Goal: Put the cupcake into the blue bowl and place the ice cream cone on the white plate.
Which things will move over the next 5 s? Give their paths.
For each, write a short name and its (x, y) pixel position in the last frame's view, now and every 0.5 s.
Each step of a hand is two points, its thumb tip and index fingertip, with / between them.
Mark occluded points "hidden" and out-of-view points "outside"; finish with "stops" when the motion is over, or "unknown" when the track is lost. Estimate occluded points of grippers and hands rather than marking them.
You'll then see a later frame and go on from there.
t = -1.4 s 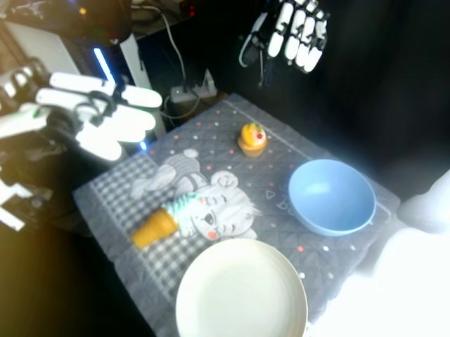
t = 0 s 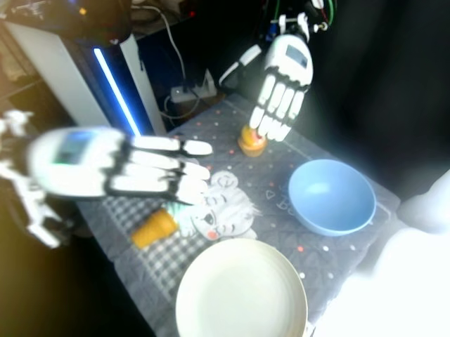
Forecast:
toy cupcake with yellow topping: (252, 140) (252, 140) (252, 140) (252, 140) (252, 138) (251, 136) (251, 135) (260, 131) (268, 126) (306, 137) (336, 152)
toy ice cream cone: (166, 220) (166, 220) (166, 220) (166, 220) (164, 219) (161, 219) (159, 218) (163, 215) (167, 211) (200, 238) (227, 265)
left robot hand: (144, 143)/(211, 149) (147, 152)/(212, 164) (149, 160)/(213, 179) (152, 168)/(214, 194) (154, 176)/(206, 200) (157, 184)/(199, 207) (160, 192)/(191, 213) (158, 187)/(192, 208) (156, 181)/(193, 203) (191, 207)/(234, 234) (219, 236)/(268, 266)
right robot hand: (220, 84)/(253, 127) (222, 89)/(254, 136) (223, 94)/(254, 144) (225, 99)/(255, 153) (229, 106)/(251, 152) (233, 114)/(247, 152) (236, 121)/(244, 151) (243, 120)/(254, 146) (250, 118)/(264, 140) (281, 131)/(306, 153) (306, 147)/(338, 170)

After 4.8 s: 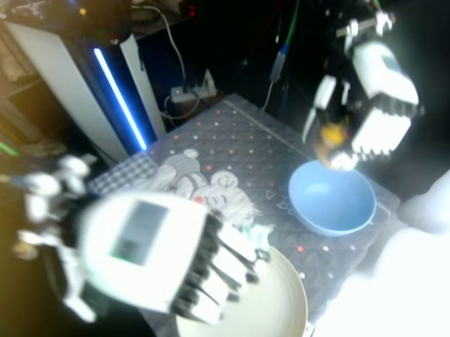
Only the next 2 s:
toy cupcake with yellow topping: (333, 145) (340, 161) (334, 174) (325, 196) (323, 206)
toy ice cream cone: (225, 258) (230, 275) (236, 276) (244, 277) hidden
left robot hand: (217, 228)/(265, 258) (224, 247)/(272, 277) (222, 243)/(284, 276) (218, 237)/(299, 276) (218, 237)/(299, 276)
right robot hand: (304, 141)/(335, 164) (309, 157)/(342, 180) (306, 159)/(352, 193) (299, 161)/(366, 210) (295, 161)/(361, 211)

